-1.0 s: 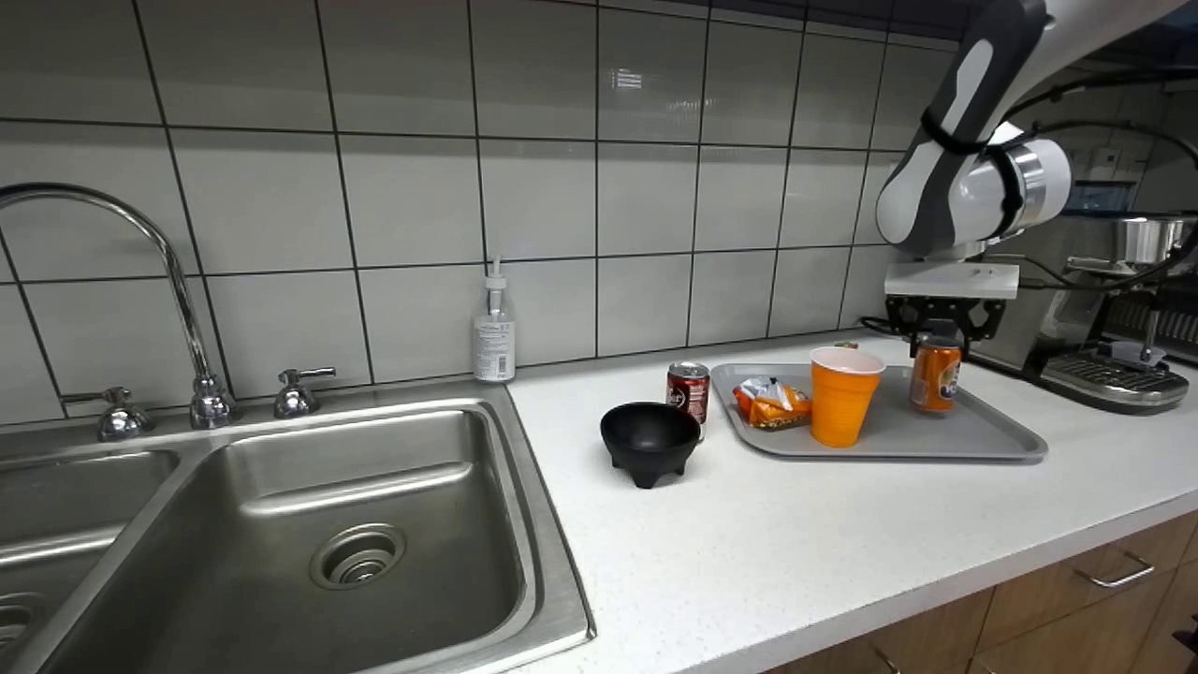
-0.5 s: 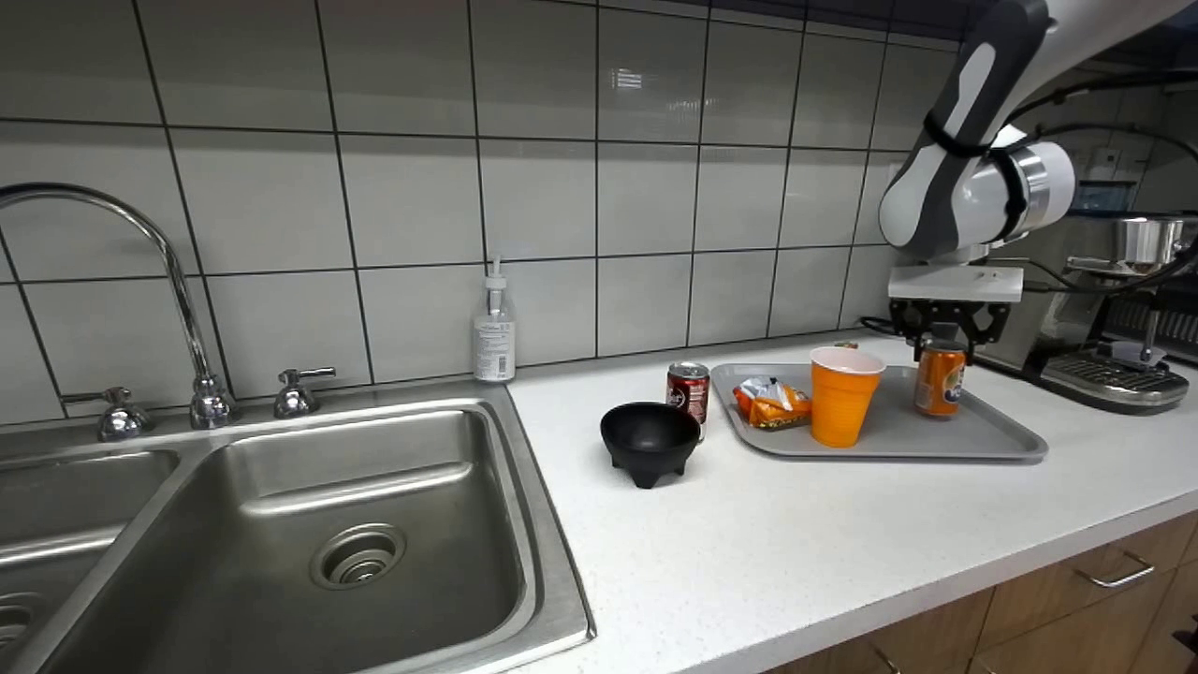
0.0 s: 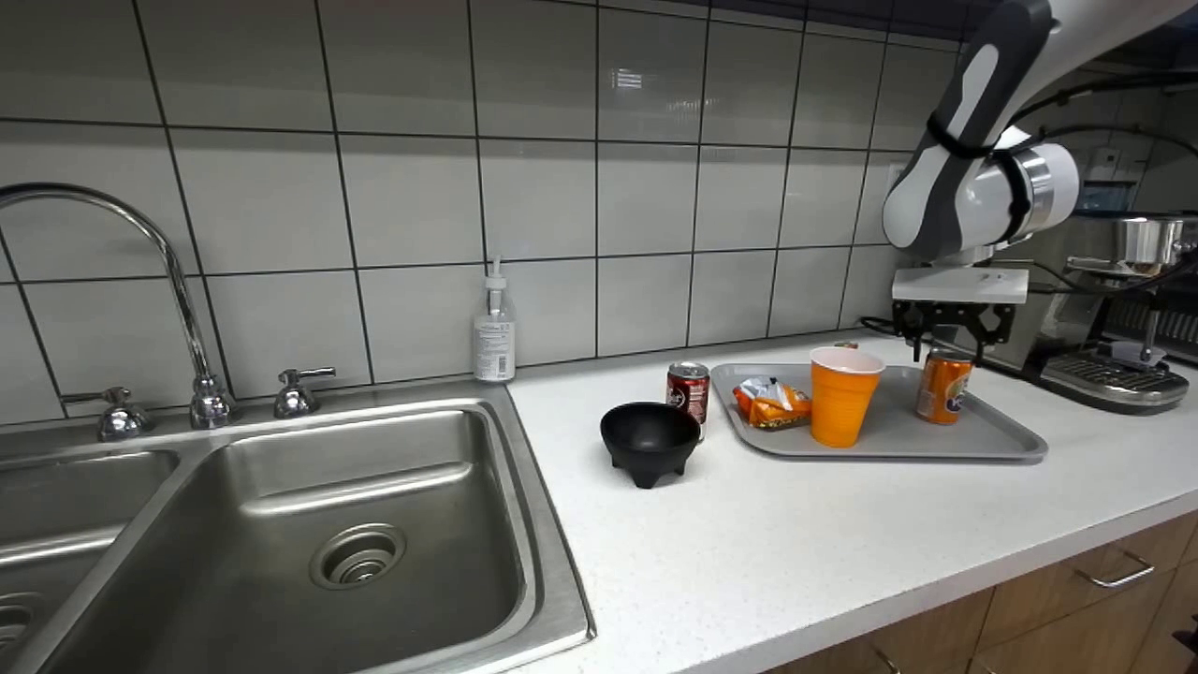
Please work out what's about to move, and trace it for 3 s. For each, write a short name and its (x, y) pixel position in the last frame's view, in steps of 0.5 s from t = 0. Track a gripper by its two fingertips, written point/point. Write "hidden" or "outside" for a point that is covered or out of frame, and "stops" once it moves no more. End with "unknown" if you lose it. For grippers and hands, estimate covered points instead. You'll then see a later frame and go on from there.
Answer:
gripper: (976, 363)/(921, 360) (985, 355)/(915, 352) (978, 333)/(909, 332) (973, 320)/(904, 319) (971, 319)/(900, 319) (974, 315)/(901, 316) (979, 311)/(905, 313)

